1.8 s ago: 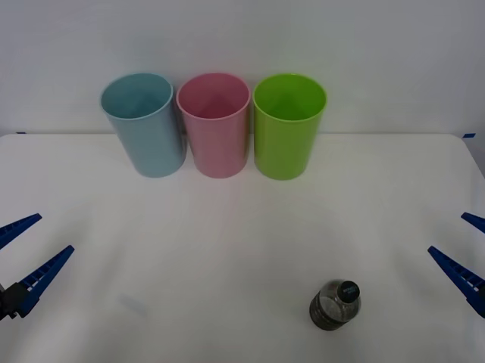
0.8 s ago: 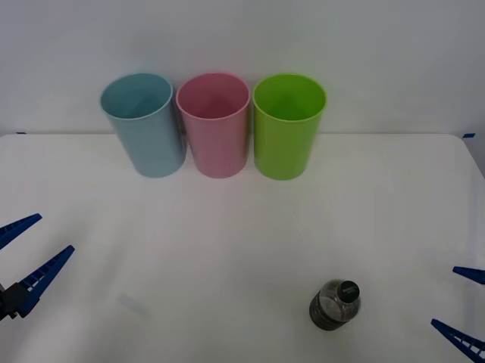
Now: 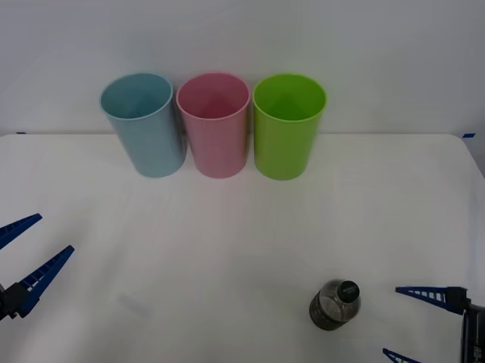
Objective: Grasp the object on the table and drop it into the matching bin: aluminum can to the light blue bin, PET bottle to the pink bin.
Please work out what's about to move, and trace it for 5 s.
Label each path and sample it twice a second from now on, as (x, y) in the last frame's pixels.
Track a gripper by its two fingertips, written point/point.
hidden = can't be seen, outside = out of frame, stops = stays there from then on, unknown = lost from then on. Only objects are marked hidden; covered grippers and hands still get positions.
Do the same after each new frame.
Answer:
black-capped PET bottle: (334, 305) (334, 305) (333, 306) (332, 307) (330, 309) (325, 293) (320, 273) (310, 226) (289, 168) (265, 106) (236, 63)
robot's right gripper: (382, 347)/(395, 291) (344, 342)/(357, 288) (314, 338)/(330, 286) (300, 333)/(319, 282) (304, 320)/(314, 292) (305, 302)/(310, 289) (298, 266)/(304, 253) (289, 224)/(296, 213) (265, 163)/(274, 155) (240, 102)/(249, 95) (216, 56)/(227, 52)

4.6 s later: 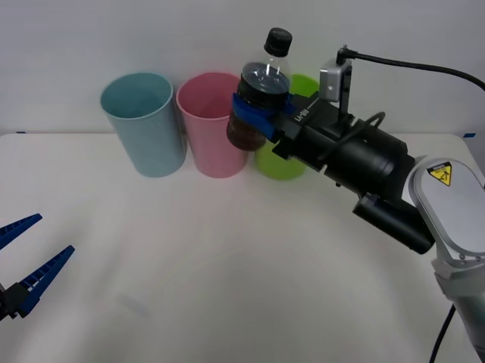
black-capped PET bottle: (258, 94) (231, 55) (216, 46) (206, 45) (207, 70) hidden (210, 134) stops
robot's right gripper: (235, 90)/(245, 84) (210, 51)/(221, 47) (191, 35)/(203, 33) (190, 35)/(202, 33) (175, 37)/(215, 28) (182, 45)/(229, 31) (215, 86)/(260, 63) (268, 137)/(309, 107) (322, 193)/(359, 157) (365, 252)/(399, 208) (391, 292)/(420, 245)

